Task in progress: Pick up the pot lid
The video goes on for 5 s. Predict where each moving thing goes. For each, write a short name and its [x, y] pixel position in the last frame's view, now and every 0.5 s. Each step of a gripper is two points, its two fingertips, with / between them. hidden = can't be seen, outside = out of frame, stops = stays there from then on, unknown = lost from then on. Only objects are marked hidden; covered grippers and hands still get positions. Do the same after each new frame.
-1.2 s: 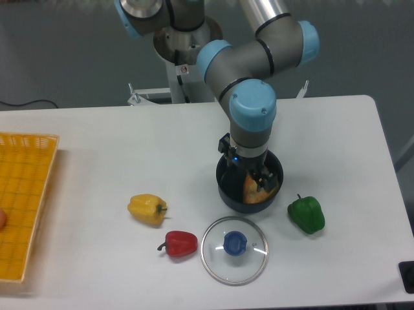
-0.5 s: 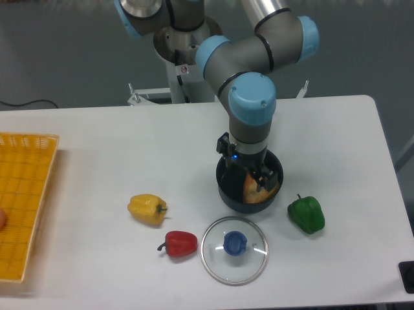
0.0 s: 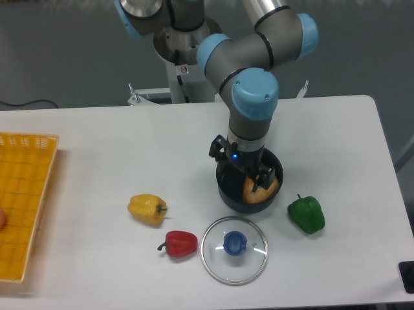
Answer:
gripper: [254, 188]/[222, 169] [255, 201]/[218, 192] [258, 218]/[221, 213] [262, 249]/[225, 246] [269, 244]/[233, 242] [259, 243]/[223, 242] [253, 240]/[217, 239] [251, 242]/[216, 242] [251, 242]/[216, 242] stops

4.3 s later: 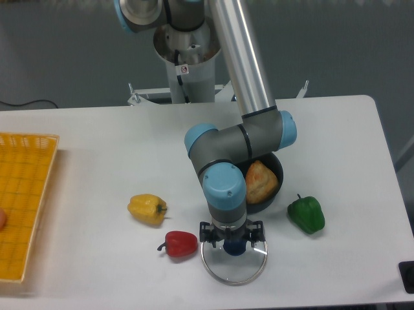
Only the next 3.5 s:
glass pot lid with blue knob: [234, 251] [234, 251] [234, 251] [233, 250] [232, 249] [233, 248] [231, 242] [226, 243]
gripper: [251, 244]/[216, 244] [252, 245]/[217, 245] [251, 245]/[218, 246] [247, 246]/[221, 247] [245, 246]/[224, 246] [246, 245]/[224, 246] [245, 237]/[223, 237] [240, 241]/[216, 241]

